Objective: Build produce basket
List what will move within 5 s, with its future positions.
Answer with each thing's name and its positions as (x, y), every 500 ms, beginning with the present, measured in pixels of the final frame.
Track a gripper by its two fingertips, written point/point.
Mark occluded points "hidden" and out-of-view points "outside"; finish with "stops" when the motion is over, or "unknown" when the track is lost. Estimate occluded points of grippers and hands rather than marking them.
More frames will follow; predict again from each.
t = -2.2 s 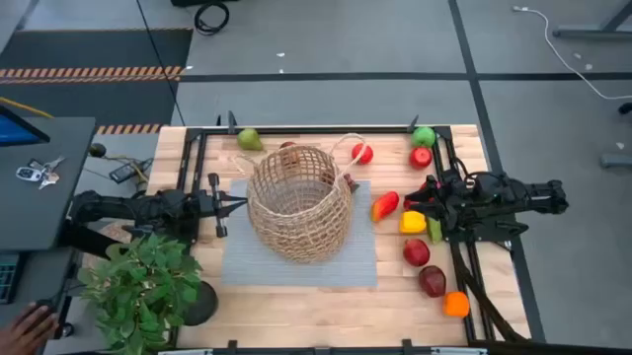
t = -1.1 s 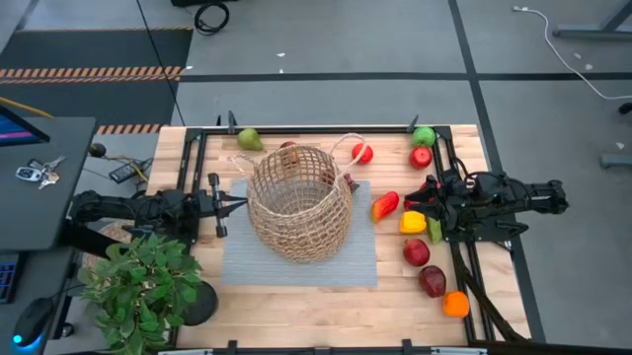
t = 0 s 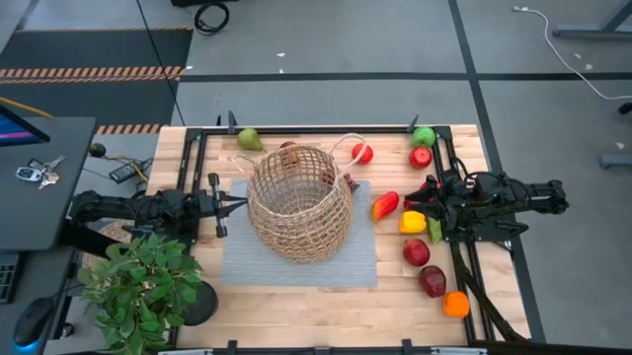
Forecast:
robot's right gripper: (407, 207)/(404, 198) (407, 207)/(404, 198) (418, 171)/(415, 164) (420, 170)/(417, 161) (394, 184)/(394, 172) (385, 184)/(388, 172) (376, 207)/(378, 193) (373, 211)/(376, 191) (377, 211)/(375, 190) (386, 214)/(381, 194) (396, 213)/(387, 195)

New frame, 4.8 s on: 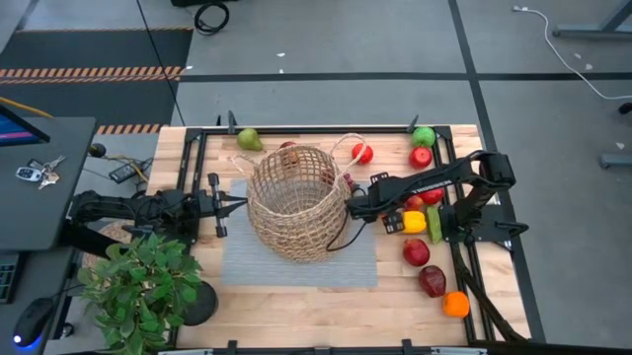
red-orange mango: (384, 206) (384, 206) hidden hidden (347, 218) (334, 209) (331, 201) (330, 197) (331, 188) (333, 178) (328, 170)
robot's right gripper: (391, 213)/(385, 194) (395, 214)/(386, 195) (393, 216)/(386, 200) (370, 224)/(367, 206) (354, 233)/(355, 212) (335, 230)/(338, 209) (330, 221)/(331, 198) (332, 212)/(328, 184) (336, 189)/(327, 168) (339, 176)/(328, 160) (328, 183)/(325, 156)

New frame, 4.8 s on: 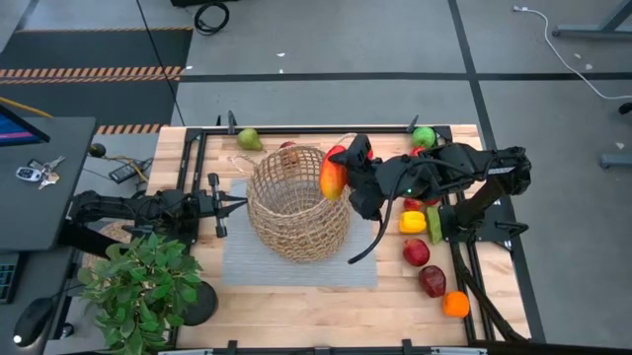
red-orange mango: (334, 173) (319, 165) (304, 157) (291, 157) (283, 168) (282, 180) (285, 197) (293, 206) (297, 207) (308, 191) (323, 223)
woven wicker basket: (299, 203) (299, 203) (299, 203) (299, 203) (299, 203) (299, 203) (299, 203) (299, 203) (299, 203) (302, 201) (320, 242)
robot's right gripper: (338, 178)/(329, 159) (317, 172)/(324, 145) (296, 169)/(307, 151) (289, 172)/(298, 157) (285, 184)/(293, 170) (285, 194)/(290, 179) (287, 209)/(287, 191) (302, 218)/(301, 201) (305, 221)/(304, 201) (302, 203)/(301, 180) (294, 184)/(297, 159)

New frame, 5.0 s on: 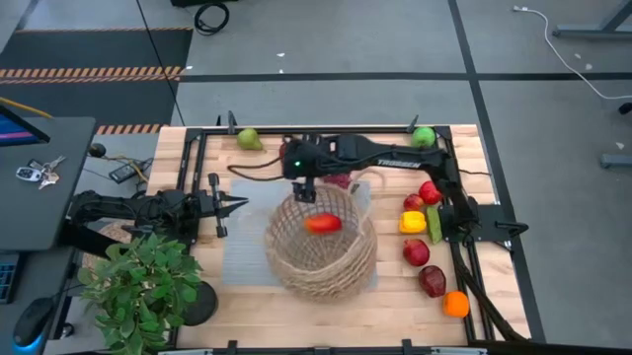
red-orange mango: (323, 223) (325, 229) (325, 230) (319, 218) (315, 209) stops
woven wicker basket: (320, 242) (322, 246) (322, 247) (317, 234) (313, 226) stops
robot's right gripper: (294, 184)/(297, 159) (302, 186)/(303, 161) (312, 199)/(312, 177) (312, 190)/(312, 178) (298, 172)/(299, 162) (307, 153)/(310, 142) (351, 182)/(355, 170) (372, 229)/(376, 215) (405, 245)/(416, 226) (411, 256)/(428, 234) (410, 260)/(426, 240)

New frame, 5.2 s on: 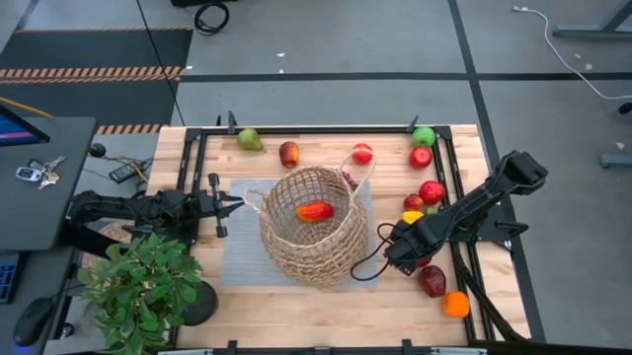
red pomegranate: (418, 252) (400, 245) (383, 237) (365, 230) (348, 195) (336, 189) (336, 182) (333, 183) (323, 184) (314, 185) (312, 198)
robot's right gripper: (410, 262)/(426, 243) (408, 265)/(422, 246) (393, 263)/(404, 242) (362, 242)/(370, 216) (344, 200)/(352, 171) (339, 205)/(333, 176) (344, 195)/(330, 178) (335, 198)/(331, 169) (323, 179)/(341, 164) (300, 194)/(314, 177) (296, 205)/(311, 190)

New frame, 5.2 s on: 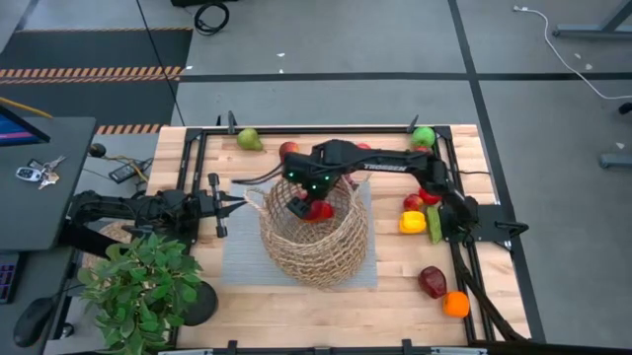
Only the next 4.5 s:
red pomegranate: (313, 206) (321, 216) (321, 222) (318, 227) stops
robot's right gripper: (300, 214)/(316, 198) (313, 223)/(328, 206) (312, 234)/(325, 214) (307, 231)/(317, 209) (311, 236)/(323, 216) (304, 204)/(317, 183) (333, 199)/(347, 176) (360, 224)/(374, 200) (397, 220)/(412, 198) (412, 226)/(425, 203)

